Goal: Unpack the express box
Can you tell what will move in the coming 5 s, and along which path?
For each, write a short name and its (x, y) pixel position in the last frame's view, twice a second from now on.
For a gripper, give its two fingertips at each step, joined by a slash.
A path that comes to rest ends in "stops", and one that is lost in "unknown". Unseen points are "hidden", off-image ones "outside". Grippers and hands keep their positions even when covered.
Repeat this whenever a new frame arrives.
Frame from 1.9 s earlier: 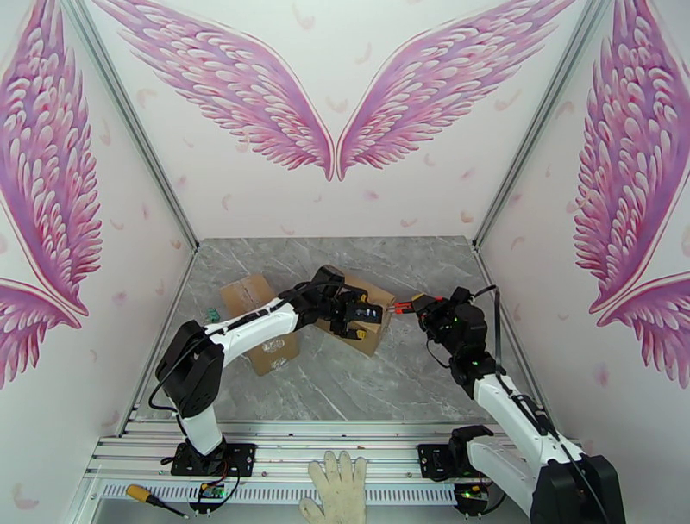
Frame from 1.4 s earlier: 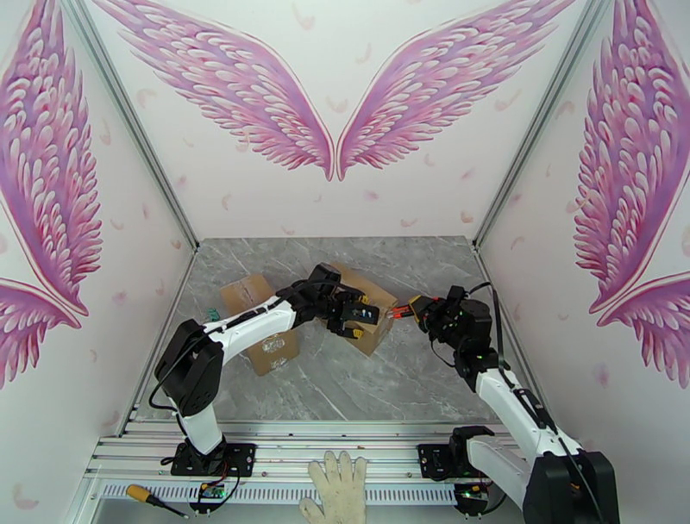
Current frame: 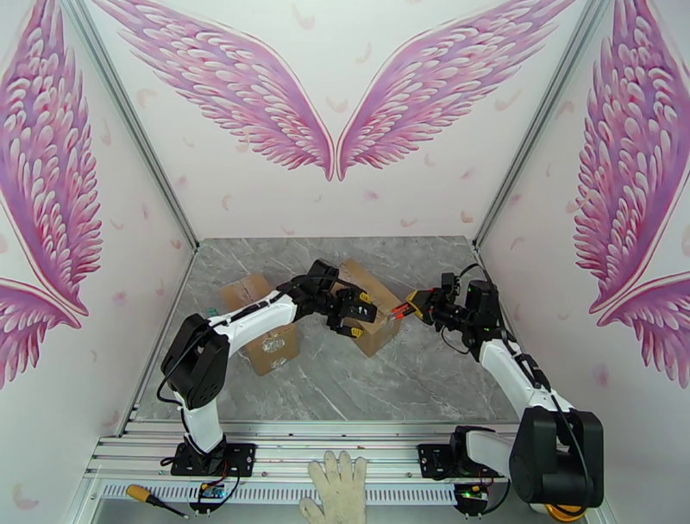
brown cardboard box: (363, 307) (367, 305) (371, 302) (378, 298) (389, 296) (392, 300) (385, 302) (384, 304) (359, 290) stops
red and black utility knife: (414, 304) (416, 303) (418, 302) (426, 303) (441, 308) (445, 312) (440, 312) (437, 311) (433, 313) (433, 304) (432, 297)
left gripper: (361, 333)/(370, 299) (365, 330)/(374, 295) (368, 328)/(379, 291) (378, 324)/(386, 288) (391, 323)/(393, 288) (393, 327)/(395, 291) (387, 330)/(389, 294) (385, 332)/(387, 296) (369, 313)/(369, 280) (373, 327)/(374, 288) (371, 311)/(363, 275)
right gripper: (406, 300)/(413, 311) (410, 298)/(416, 309) (413, 297)/(418, 308) (422, 297)/(426, 308) (437, 303)/(438, 312) (441, 307)/(441, 317) (435, 306)/(437, 317) (432, 304)/(437, 315) (433, 306)/(439, 317) (431, 298)/(437, 309) (429, 293)/(434, 302)

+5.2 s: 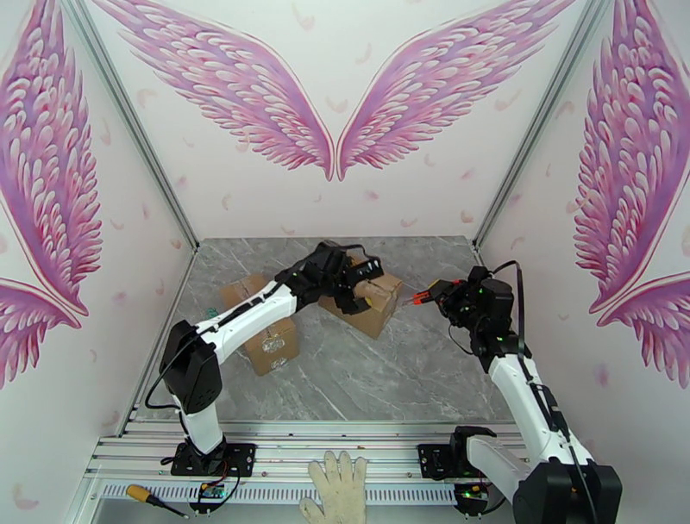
red and black utility knife: (431, 294) (412, 302) (401, 290) (412, 284) (423, 295) (404, 303) (384, 270) (400, 257) (434, 289) (438, 297) (433, 297)
left gripper: (370, 304)/(359, 270) (344, 267)/(337, 256) (338, 280)/(334, 270) (341, 275)/(338, 265) (344, 260)/(341, 250) (344, 284)/(342, 274) (349, 310)/(349, 299) (353, 322)/(348, 302) (350, 327)/(352, 287) (353, 329)/(359, 286) (358, 330)/(365, 288)
right gripper: (428, 291)/(432, 300) (406, 298)/(413, 303) (392, 284)/(402, 288) (401, 278)/(412, 281) (413, 289)/(424, 292) (396, 298)/(406, 302) (376, 269)/(386, 272) (392, 257)/(402, 260) (426, 287)/(431, 294) (430, 294)/(434, 303) (426, 294)/(429, 303)

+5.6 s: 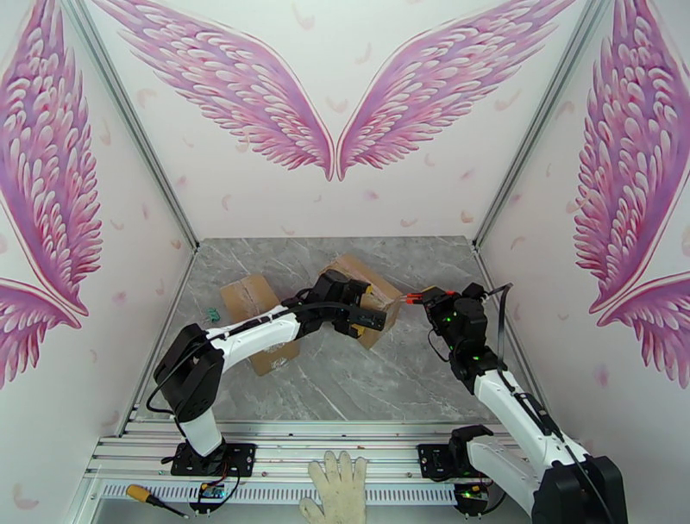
left gripper: (363, 331)/(373, 291) (367, 329)/(374, 289) (371, 328)/(376, 288) (372, 327)/(377, 288) (373, 327)/(377, 288) (373, 327)/(377, 289) (373, 327)/(377, 289) (373, 327)/(377, 289) (373, 326)/(377, 288) (375, 321)/(377, 285) (374, 320)/(378, 286)

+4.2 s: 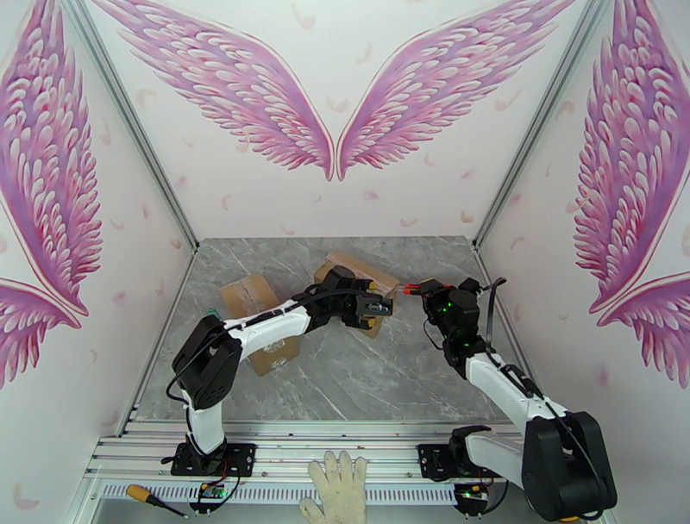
brown cardboard box: (357, 294) (355, 291) (358, 291) (356, 291) (349, 287) (341, 281) (342, 281) (346, 280) (350, 279) (356, 280) (359, 281)
red and black utility knife: (425, 289) (417, 290) (416, 295) (412, 300) (415, 305) (427, 309) (435, 313) (438, 317) stops
left gripper: (374, 325)/(377, 287) (375, 319)/(377, 284) (373, 321)/(378, 288) (369, 321)/(374, 287) (364, 318)/(367, 284) (359, 304)/(353, 270) (355, 284)/(339, 255) (348, 273)/(338, 253) (341, 262)/(337, 251) (346, 262)/(344, 251) (346, 264)/(344, 254)
right gripper: (419, 284)/(420, 293) (412, 285)/(413, 294) (410, 290)/(413, 300) (407, 295)/(412, 305) (412, 299)/(418, 310) (426, 303)/(433, 313) (425, 298)/(431, 308) (404, 280)/(408, 290) (383, 262)/(385, 273) (371, 261)/(372, 272) (372, 272)/(373, 283)

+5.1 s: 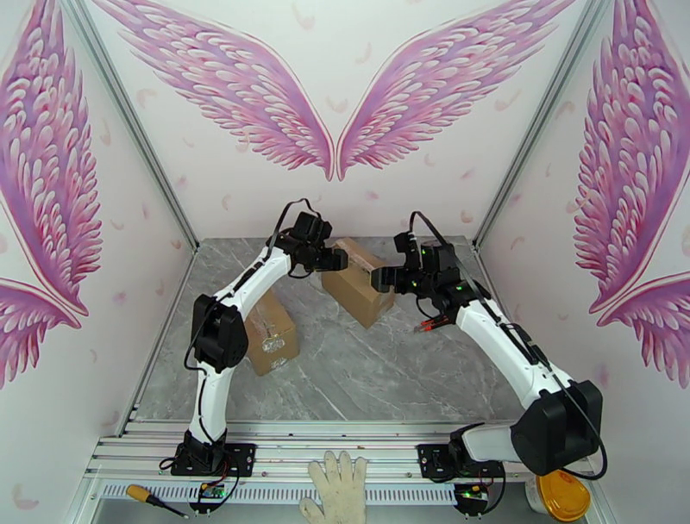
brown cardboard box: (359, 281) (360, 281) (360, 280) (361, 279) (362, 278) (361, 280) (357, 294) (357, 298) (355, 298) (356, 298) (353, 292)
brown teddy bear: hidden hidden hidden hidden hidden (363, 273) (359, 287) (359, 289) (357, 288) stops
left gripper: (346, 264)/(344, 254) (348, 267)/(346, 257) (350, 270)/(348, 260) (350, 268)/(348, 259) (349, 267)/(347, 258) (350, 264)/(349, 254) (360, 254)/(360, 244) (359, 276)/(362, 266) (357, 288)/(361, 280) (342, 279)/(346, 271) (338, 270)/(341, 260)
right gripper: (373, 275)/(374, 286) (367, 274)/(370, 285) (360, 273)/(367, 284) (369, 262)/(375, 273) (379, 251)/(383, 262) (385, 247)/(388, 258) (378, 272)/(378, 284) (376, 284)/(376, 294) (376, 285)/(375, 296) (382, 288)/(380, 298) (385, 279)/(384, 290)

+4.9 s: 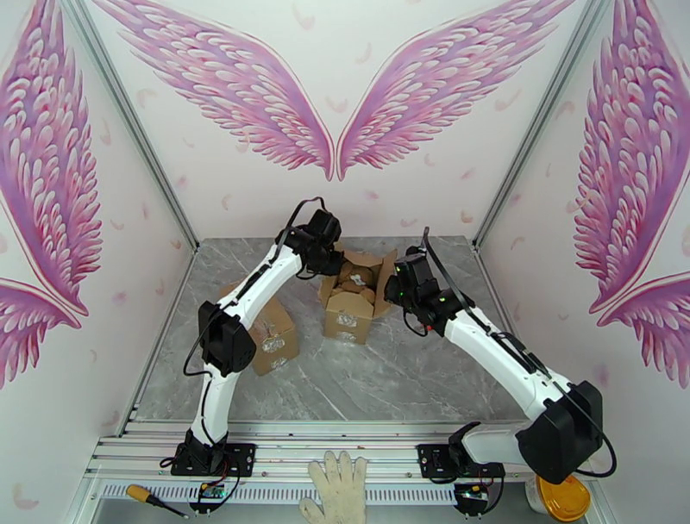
brown cardboard box: (355, 296) (347, 276) (361, 279) (372, 279) (377, 280) (376, 280) (373, 280) (370, 280) (370, 280) (377, 282) (374, 291)
brown teddy bear: (356, 285) (351, 274) (363, 276) (373, 276) (377, 276) (377, 277) (375, 276) (372, 275) (370, 272) (372, 264) (376, 257)
left gripper: (337, 272)/(341, 262) (340, 262)/(341, 251) (349, 270)/(351, 259) (357, 273)/(359, 262) (359, 274)/(361, 263) (361, 274)/(363, 263) (358, 273)/(361, 263) (354, 272)/(356, 262) stops
right gripper: (388, 285)/(386, 295) (373, 256)/(374, 267) (359, 279)/(357, 290) (370, 279)/(367, 290) (375, 279)/(372, 289) (379, 282)/(376, 291) (383, 275)/(380, 285) (386, 262)/(385, 272) (389, 248)/(388, 258) (390, 231)/(389, 242) (398, 221)/(397, 231)

